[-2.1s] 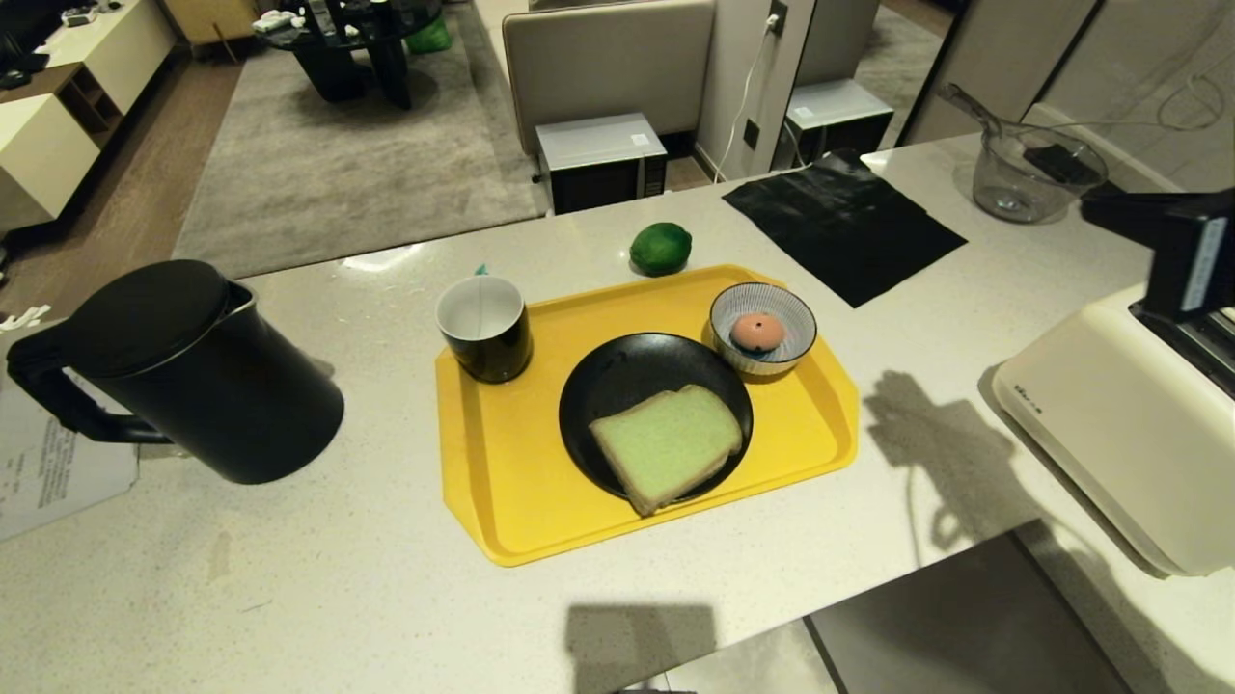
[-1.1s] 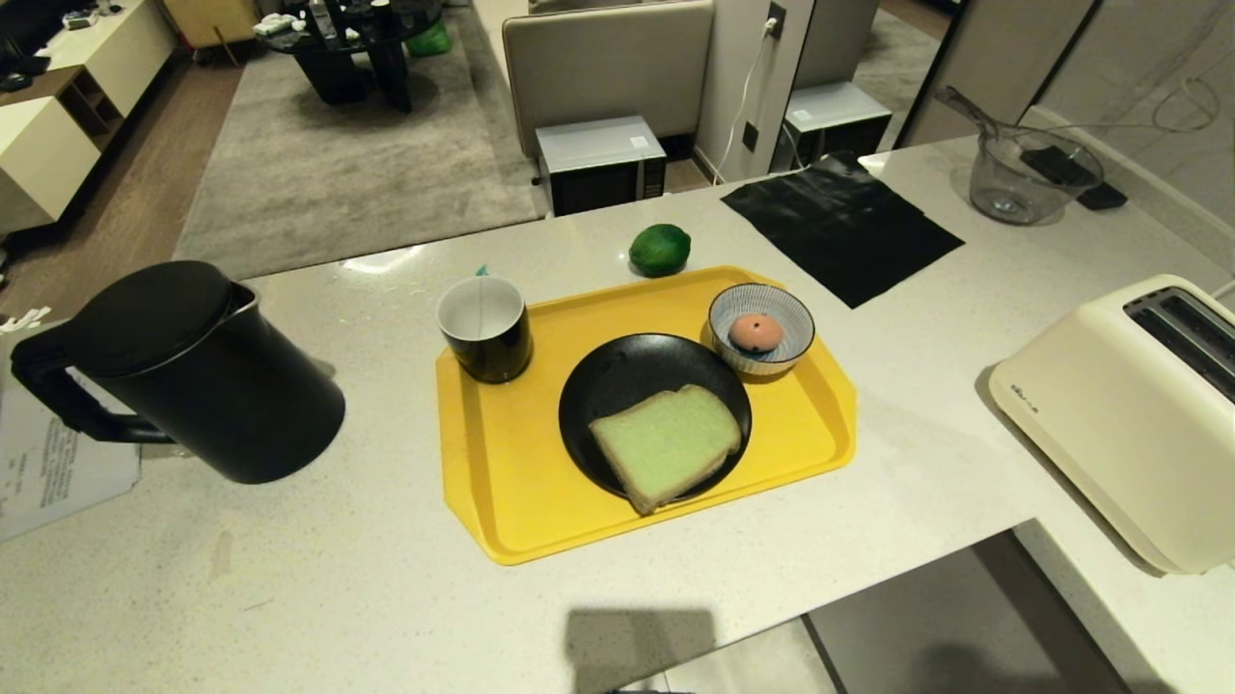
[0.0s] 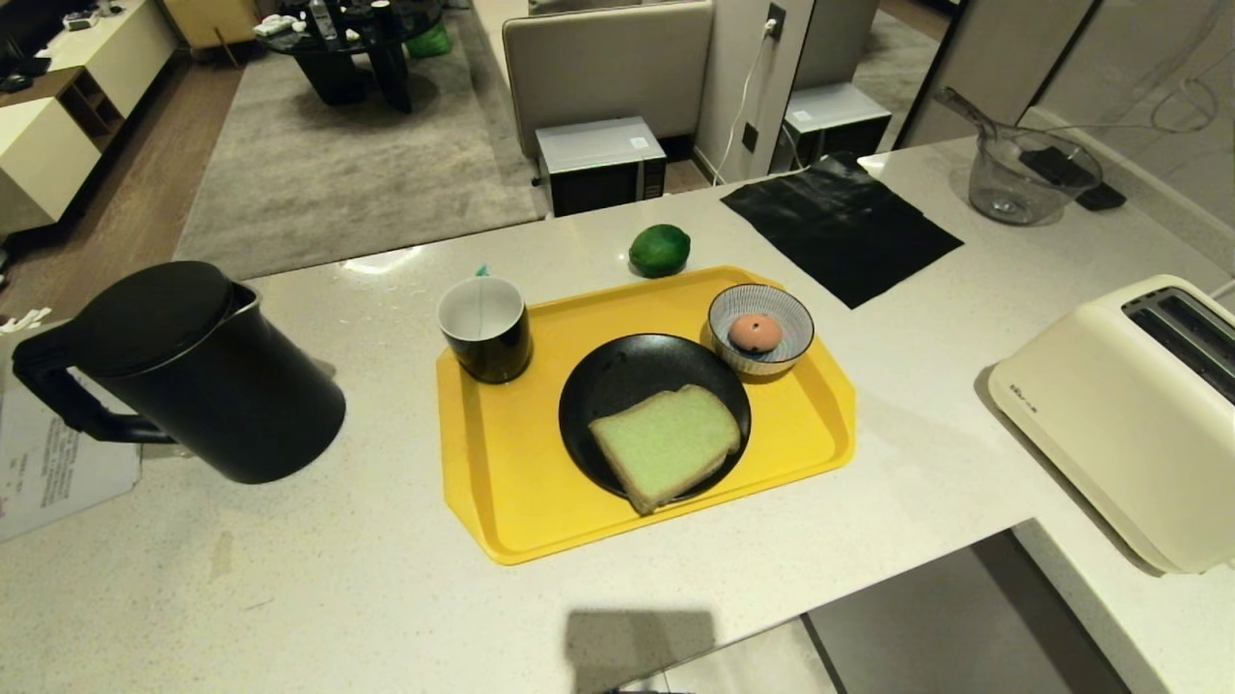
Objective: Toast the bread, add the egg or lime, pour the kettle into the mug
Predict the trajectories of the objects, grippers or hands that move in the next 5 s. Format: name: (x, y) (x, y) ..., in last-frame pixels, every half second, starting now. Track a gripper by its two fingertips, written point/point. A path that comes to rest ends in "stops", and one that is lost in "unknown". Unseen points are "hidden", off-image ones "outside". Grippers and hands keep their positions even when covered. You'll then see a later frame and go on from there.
robot's left gripper: outside outside outside outside outside outside outside outside outside outside/(54, 535) outside

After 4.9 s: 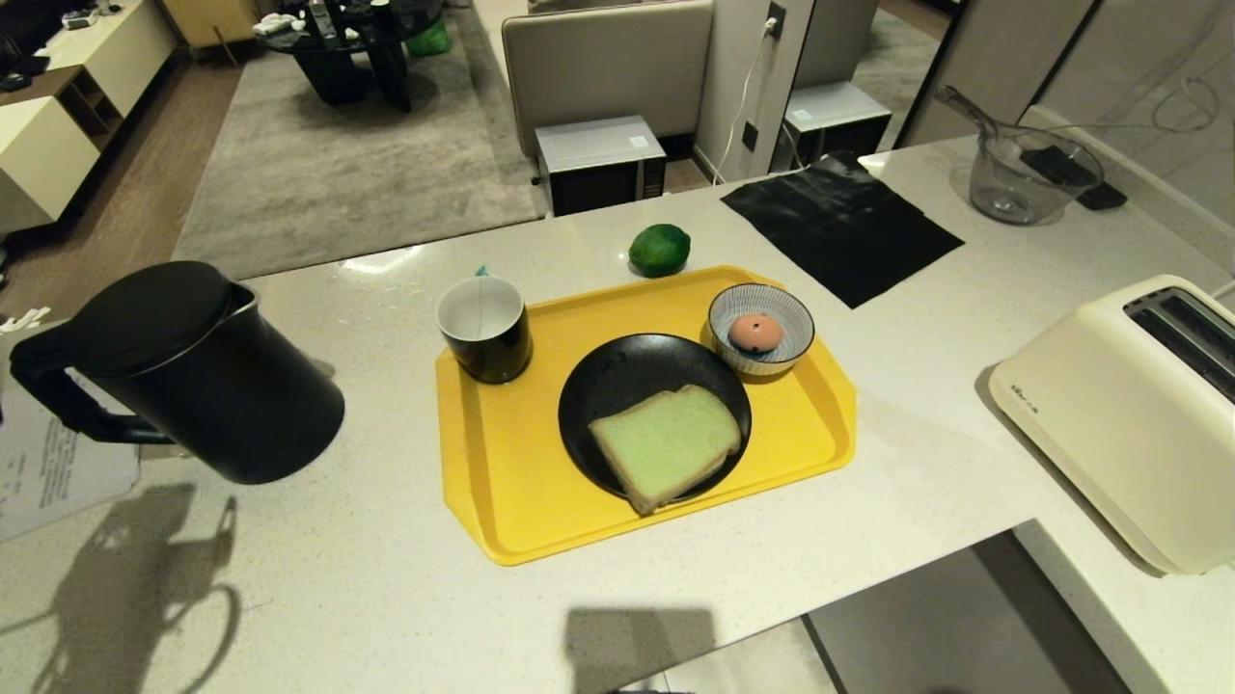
robot's left gripper: outside/(16, 411) outside outside/(66, 558) outside/(49, 617) outside/(41, 547) outside outside/(16, 475) outside/(62, 432) outside/(126, 411) (14, 389)/(141, 386) (41, 392)/(160, 382)

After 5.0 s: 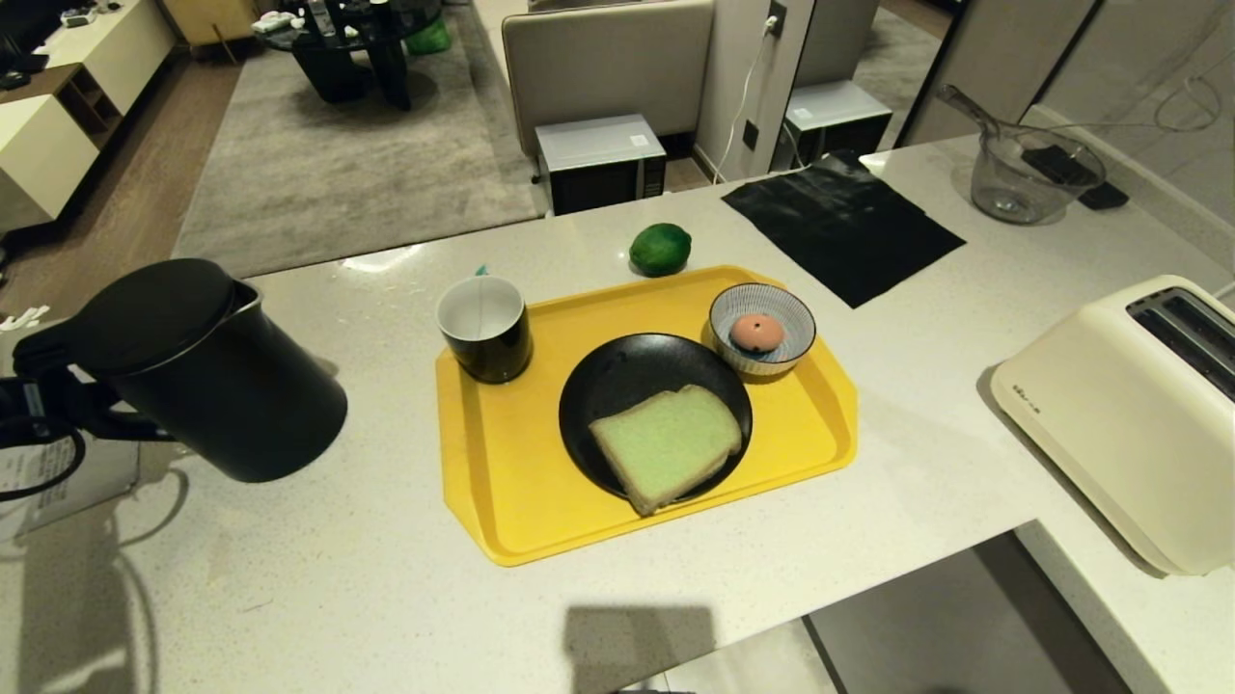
black electric kettle: (199, 370) (210, 365) (212, 363) (212, 360) (212, 358) (197, 346) (204, 272) (216, 238) (220, 225) (206, 209) (196, 204)
robot's left gripper: (41, 392)/(160, 382) (67, 373)/(181, 373) (98, 366)/(177, 370) (126, 365)/(155, 366) (127, 353)/(156, 354) (124, 282)/(153, 284) (110, 218)/(141, 221) (129, 166)/(160, 170) (136, 148)/(168, 152) (118, 130)/(151, 134) (103, 122)/(137, 126)

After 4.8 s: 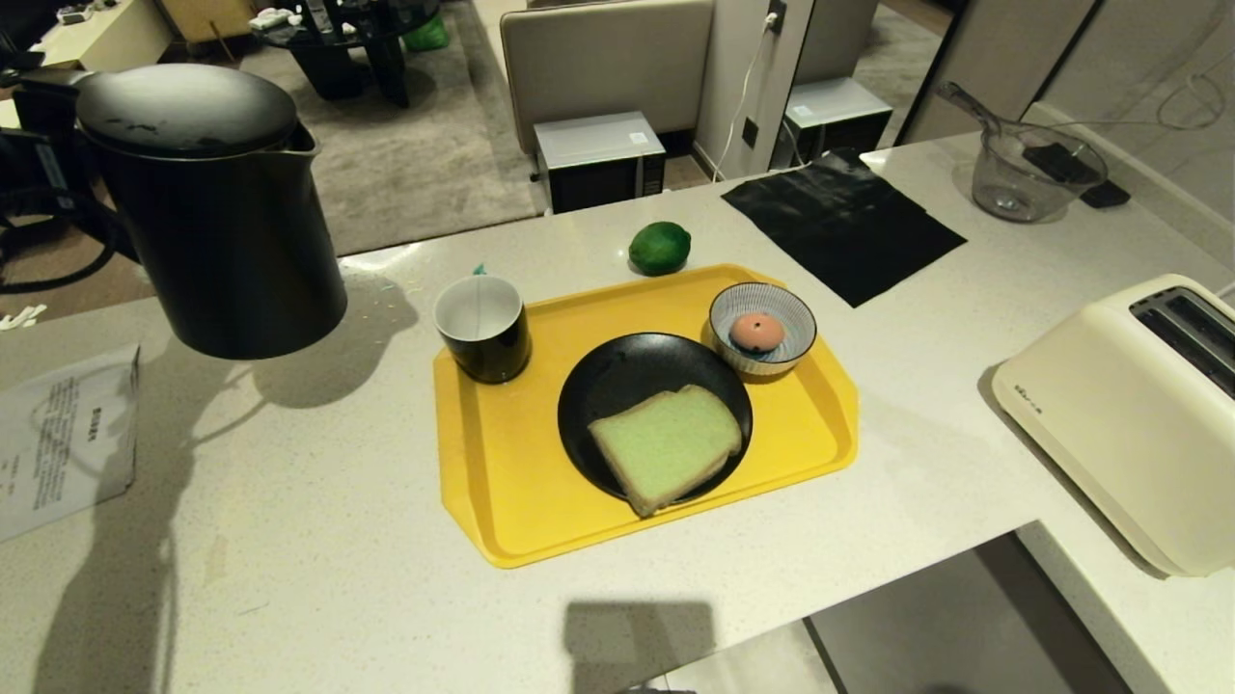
black electric kettle: (199, 204) (192, 203) (179, 186) (160, 134) (152, 109) (135, 104) (128, 134) (57, 237) (7, 294) (0, 351) (2, 391)
robot's left gripper: (108, 125)/(142, 129) (102, 120)/(136, 124) (94, 112)/(129, 116) (29, 13)/(63, 13) outside outside outside/(31, 11) outside outside outside outside

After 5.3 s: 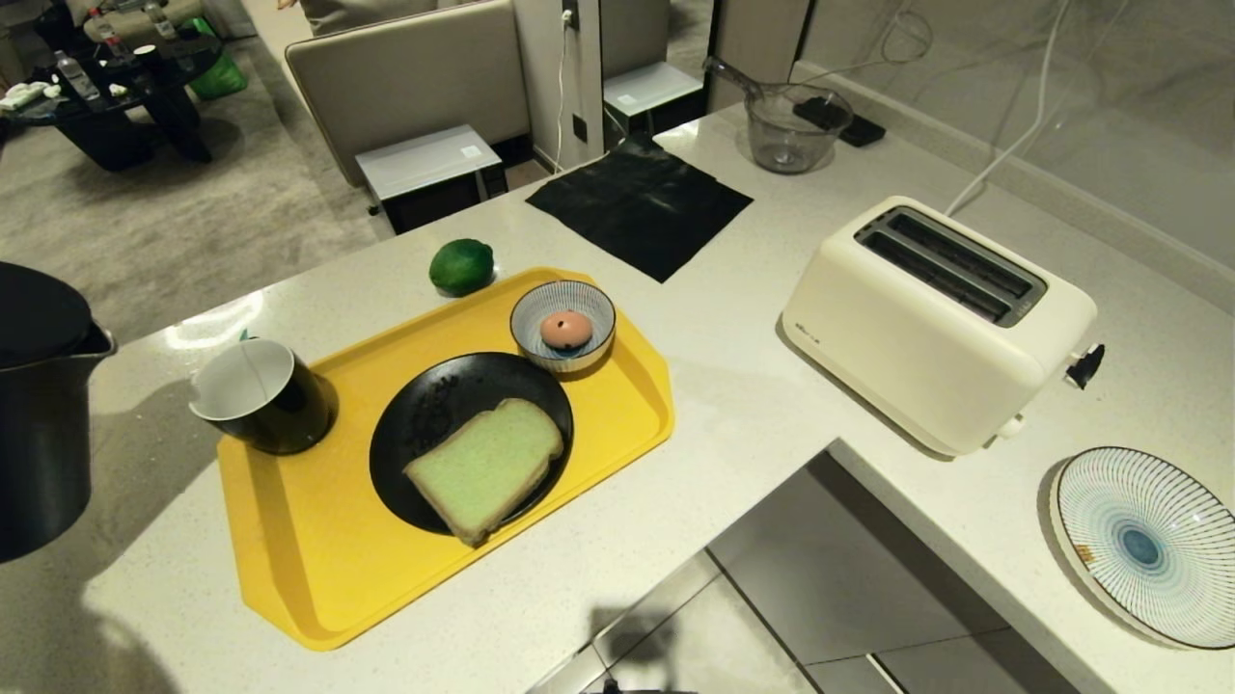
black electric kettle: (4, 405) (2, 378) (13, 363) (30, 352) (42, 343) (53, 341) (68, 334) stops

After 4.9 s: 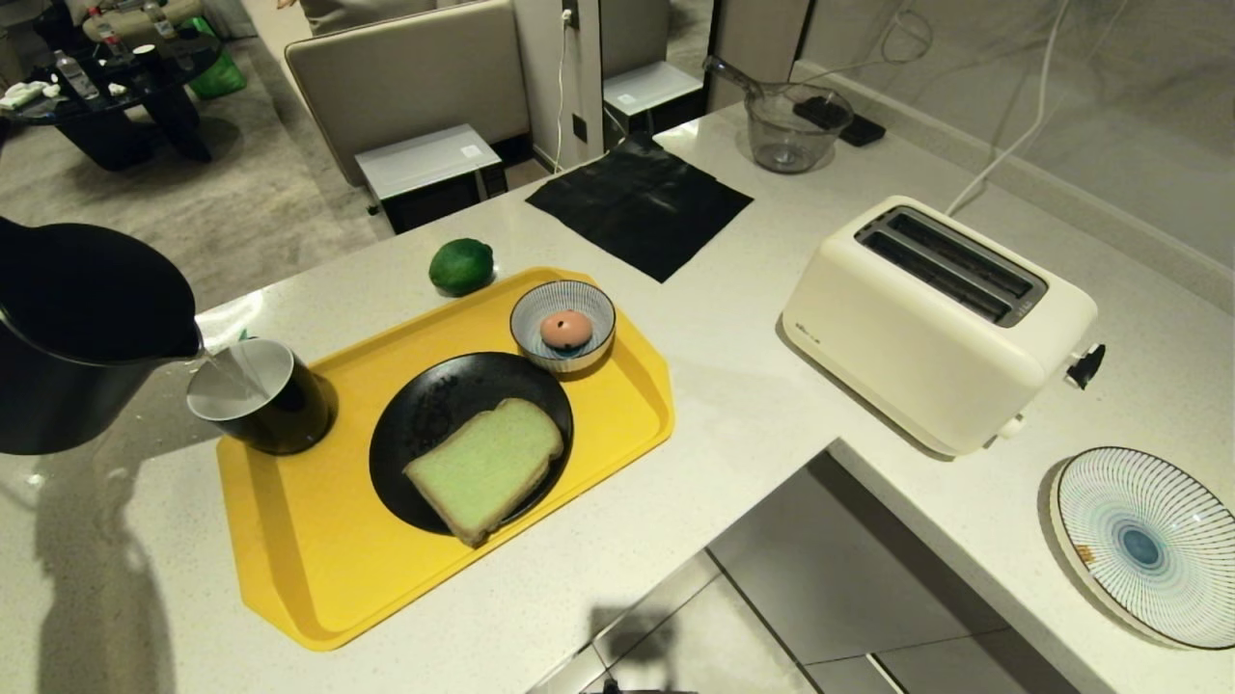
black electric kettle: (66, 334) (62, 337) (60, 338) (58, 339) (58, 339) (57, 338) (55, 336) (53, 332) (50, 325) (49, 313) (37, 296)

